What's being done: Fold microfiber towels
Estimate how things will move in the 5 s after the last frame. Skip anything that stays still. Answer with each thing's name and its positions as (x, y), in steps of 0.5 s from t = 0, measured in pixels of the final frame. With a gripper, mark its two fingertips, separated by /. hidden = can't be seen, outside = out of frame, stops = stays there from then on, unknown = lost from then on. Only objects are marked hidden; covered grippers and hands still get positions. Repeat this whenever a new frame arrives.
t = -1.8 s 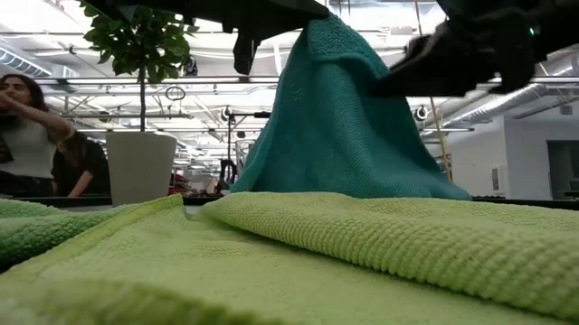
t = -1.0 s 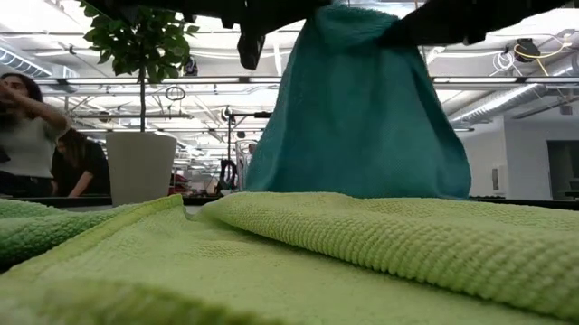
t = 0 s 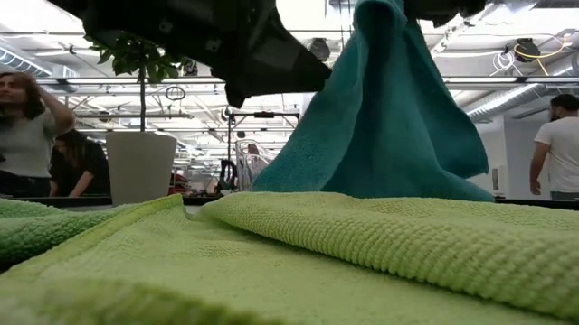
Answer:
teal microfiber towel: (384, 122) (384, 117) (386, 115) (384, 110) (383, 97) (378, 75) (366, 63) (352, 61) (352, 55) (354, 56) (367, 59)
lime green microfiber towel: (312, 257) (314, 257) (317, 256) (328, 258) stops
left gripper: (326, 85)/(332, 71) (321, 167)/(332, 155) (316, 198)/(332, 187) (325, 203)/(342, 192) (325, 198)/(341, 187) (334, 150)/(342, 142) (343, 95)/(348, 86) (339, 44)/(349, 33) (331, 71)/(352, 62) (319, 99)/(335, 94) (275, 85)/(283, 79)
right gripper: (398, 11)/(403, 5) (388, 5)/(393, 1) (386, 3)/(391, 0) outside outside outside outside outside outside outside outside

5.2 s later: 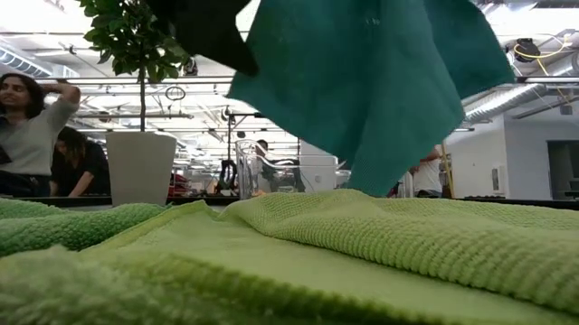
teal microfiber towel: (373, 60) (351, 71) (334, 101) (331, 125) (338, 136) (341, 135) (335, 141) (346, 152) (362, 161) (345, 172) (337, 178)
left gripper: (254, 76)/(259, 70) (236, 56)/(241, 51) (215, 55)/(221, 50) (183, 79)/(191, 75) (176, 89)/(185, 85) (169, 72)/(179, 68) (171, 67)/(180, 63) (210, 78)/(219, 75) (250, 97)/(258, 95) (245, 119)/(251, 117) (243, 138)/(249, 136)
right gripper: outside outside (402, 48)/(400, 34) (430, 67)/(429, 51) (481, 86)/(477, 71) (535, 97)/(505, 81) (532, 99)/(496, 76) (475, 88)/(455, 66) (427, 110)/(418, 102) (440, 164)/(426, 159) (464, 162)/(442, 154)

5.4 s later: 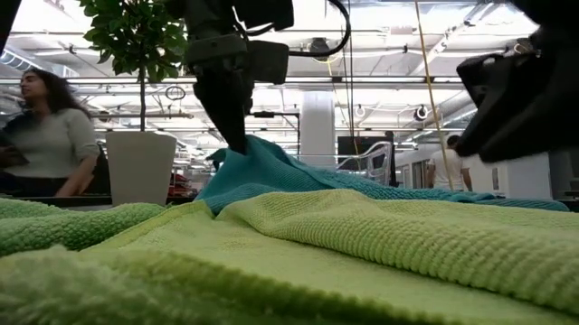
teal microfiber towel: (330, 183) (323, 184) (317, 184) (332, 184) (347, 184) (361, 182) (371, 179) (367, 183) (359, 187) (354, 187) (371, 184)
left gripper: (241, 153)/(247, 152) (244, 153)/(250, 151) (247, 153)/(253, 151) (238, 163)/(245, 162) (230, 174)/(236, 173) (234, 176)/(240, 174) (244, 173)/(249, 171) (246, 172)/(252, 170) (248, 171)/(253, 169) stops
right gripper: (483, 160)/(456, 151) (459, 178)/(430, 170) (434, 197)/(404, 190) (438, 190)/(422, 181) (441, 184)/(441, 173) (442, 177)/(448, 167) (461, 175)/(460, 166) (458, 162)/(451, 153) (440, 169)/(429, 159) (428, 195)/(408, 185) (422, 169)/(417, 159)

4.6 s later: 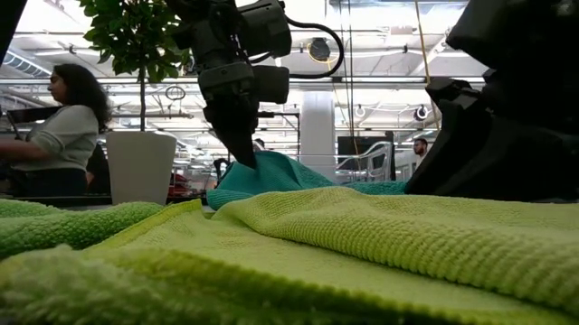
teal microfiber towel: (353, 187) (372, 184) (374, 183) (366, 186) (390, 165) (383, 145) (377, 126) (388, 118) (393, 114) (384, 95) (364, 104)
left gripper: (252, 169)/(256, 167) (252, 169)/(256, 167) (253, 170)/(258, 167) (255, 170)/(261, 168) (272, 136)/(278, 135) (275, 102)/(281, 100) (265, 64)/(272, 63) (254, 41)/(261, 39) (264, 44)/(271, 42) (279, 33)/(285, 31) (260, 20)/(267, 18)
right gripper: (425, 200)/(404, 190) (424, 166)/(420, 157) (438, 162)/(435, 154) (451, 183)/(448, 176) (433, 107)/(429, 102) (427, 66)/(423, 60) (452, 33)/(448, 27) (495, 11)/(489, 4) (492, 9)/(487, 4) outside (481, 36)/(477, 30)

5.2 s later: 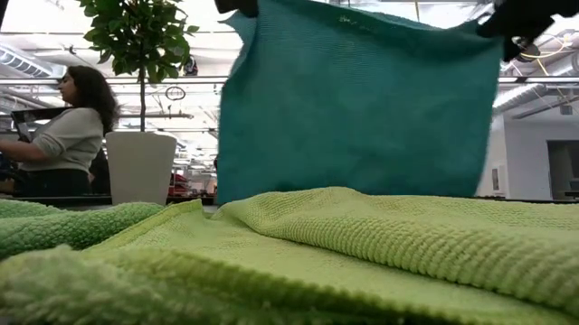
teal microfiber towel: (356, 110) (362, 125) (358, 155) (344, 178) (330, 197) stops
left gripper: (250, 17)/(258, 15) (217, 64)/(225, 62) (233, 116)/(240, 114) (229, 159)/(235, 157) (221, 165)/(226, 164) (230, 153)/(235, 151) (227, 148)/(233, 145) (207, 156)/(214, 150) (188, 168)/(198, 157) (177, 178)/(188, 162) (173, 182)/(183, 166)
right gripper: (481, 36)/(477, 30) (495, 42)/(490, 35) (464, 102)/(460, 97) (451, 154)/(447, 150) (455, 178)/(451, 172) (469, 169)/(463, 163) (477, 170)/(470, 165) (476, 187)/(468, 181) (478, 200)/(468, 194) (482, 206)/(466, 199) (482, 207)/(463, 200)

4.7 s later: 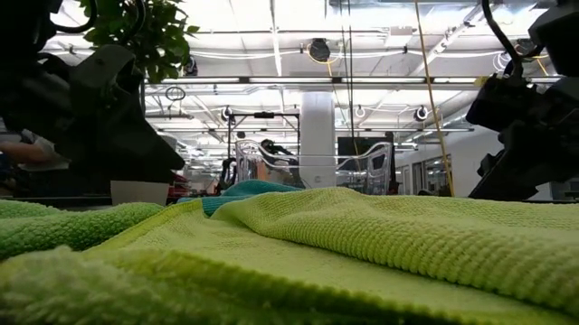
teal microfiber towel: (330, 197) (330, 197) (331, 197) (332, 196) (331, 195) (330, 192) (328, 189) (333, 174) (348, 140) (359, 117) (356, 135)
left gripper: (175, 181)/(185, 163) (173, 184)/(183, 167) (183, 191)/(192, 177) (201, 202)/(210, 191) (214, 201)/(223, 192) (221, 181)/(229, 174) (228, 161)/(235, 155) (233, 136)/(240, 132) (236, 105)/(243, 101) (237, 83)/(244, 79) (232, 97)/(239, 93)
right gripper: (484, 207)/(465, 200) (481, 207)/(461, 200) (474, 206)/(458, 199) (465, 202)/(456, 196) (459, 196)/(454, 191) (457, 186)/(452, 180) (455, 175)/(449, 169) (455, 142)/(450, 135) (461, 75)/(456, 68) (466, 29)/(462, 22) (470, 69)/(466, 62)

